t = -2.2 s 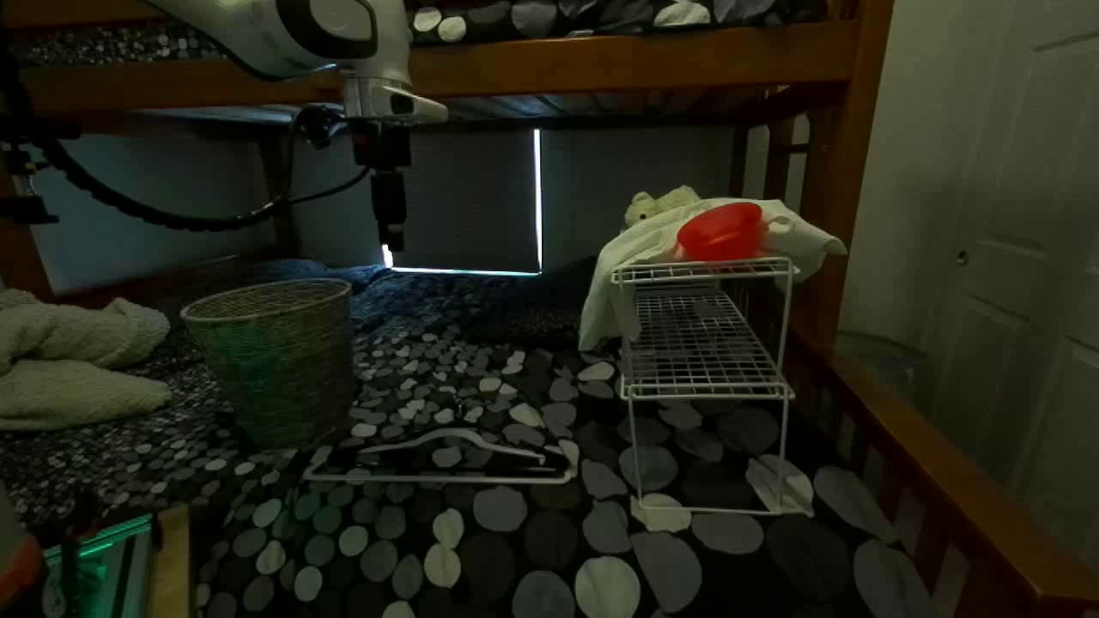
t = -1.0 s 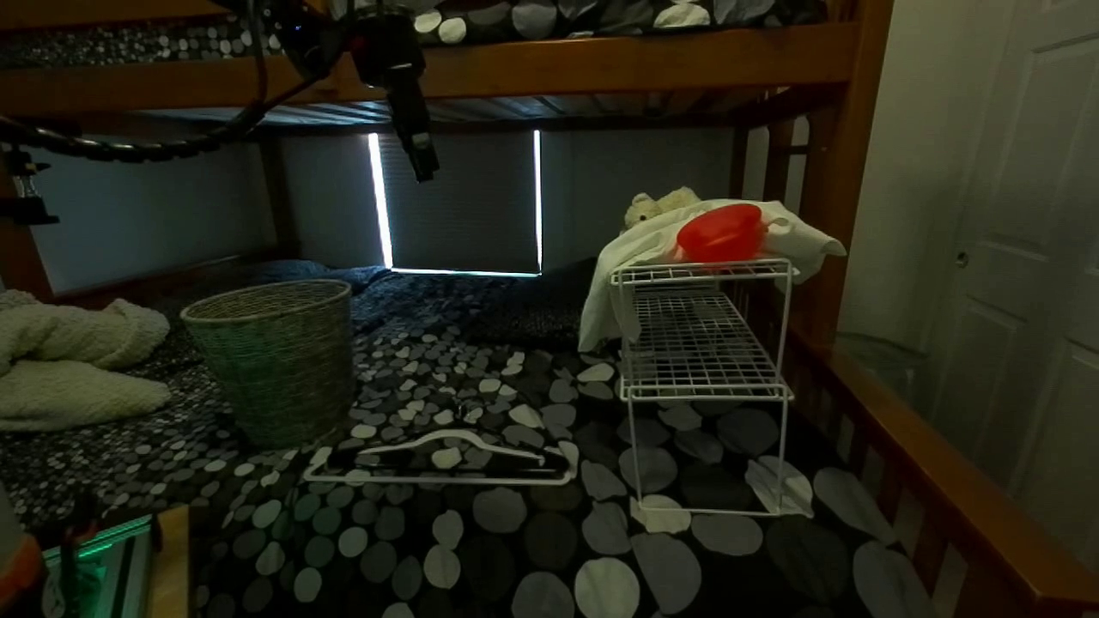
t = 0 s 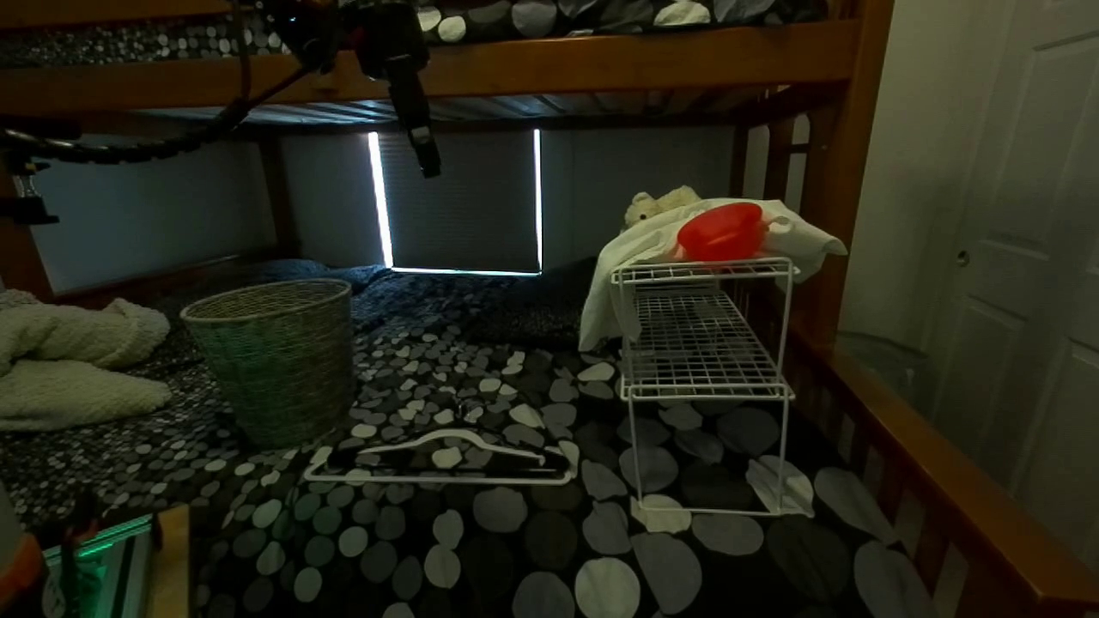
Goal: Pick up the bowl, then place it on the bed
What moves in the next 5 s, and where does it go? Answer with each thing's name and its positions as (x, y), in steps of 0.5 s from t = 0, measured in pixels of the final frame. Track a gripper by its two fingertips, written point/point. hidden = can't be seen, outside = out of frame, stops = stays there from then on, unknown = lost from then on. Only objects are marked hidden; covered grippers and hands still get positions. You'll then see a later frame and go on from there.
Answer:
gripper: (432, 169)/(433, 176) (407, 123)/(443, 140) (406, 121)/(443, 138) (449, 106)/(468, 124) (551, 63)/(531, 92) (551, 61)/(530, 90) (561, 70)/(535, 95) (611, 98)/(553, 122) (706, 85)/(623, 119) (711, 82)/(628, 116) (804, 182)/(721, 192)

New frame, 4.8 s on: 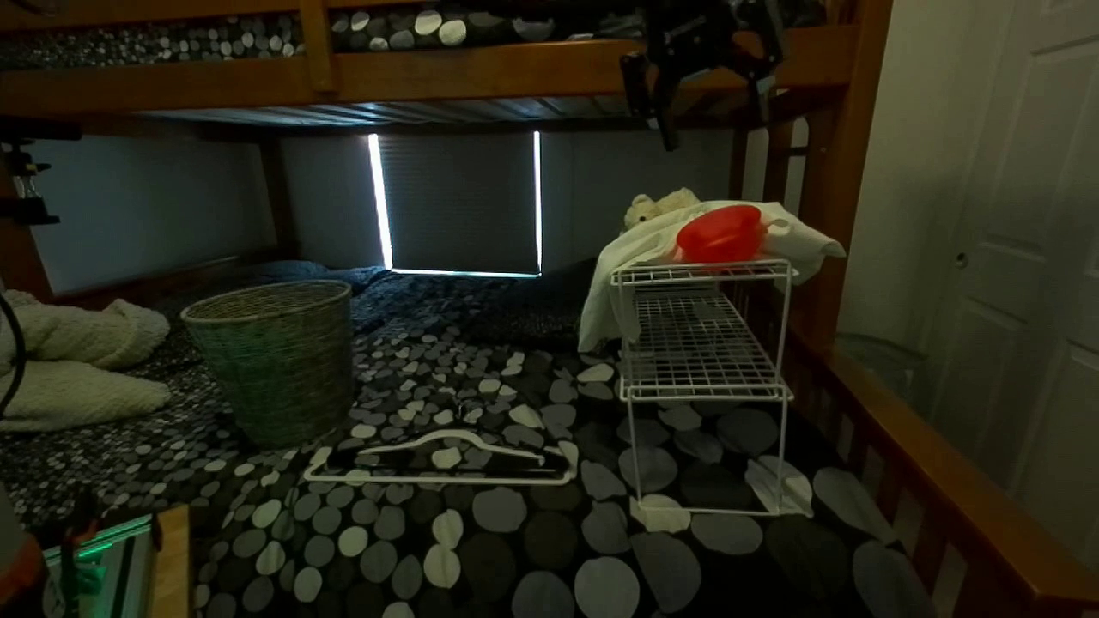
red plastic bowl: (720, 232) (720, 232) (720, 232) (720, 232) (719, 234) (716, 238) (697, 240) (702, 181) (599, 201) (557, 218) (527, 235)
gripper: (760, 123)/(678, 147) (814, 232)/(742, 228) (769, 183)/(717, 183) (756, 198)/(704, 202) (767, 211)/(708, 219) (762, 228)/(738, 231) (737, 221)/(735, 221) (744, 165)/(741, 166) (631, 185)/(630, 185) (580, 212)/(578, 211) (579, 211)/(577, 211)

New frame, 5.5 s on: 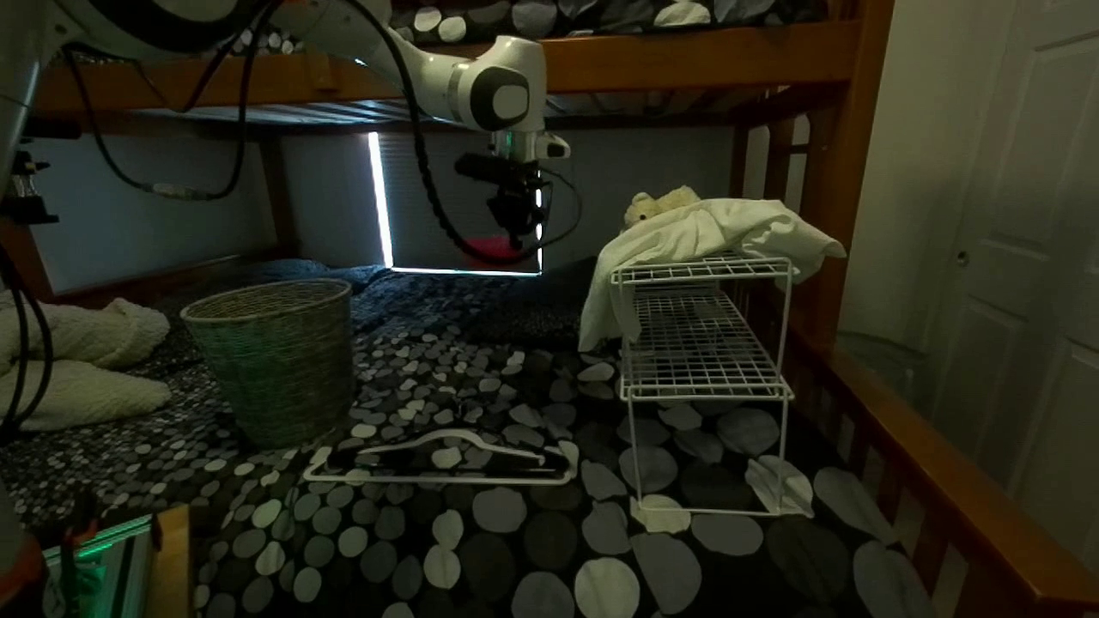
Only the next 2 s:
red plastic bowl: (495, 252) (485, 278) (478, 308) (480, 369) (486, 389)
gripper: (517, 249)/(515, 248) (514, 250)/(513, 250) (497, 307)/(496, 307) (499, 370)/(498, 370) (526, 378)/(512, 373)

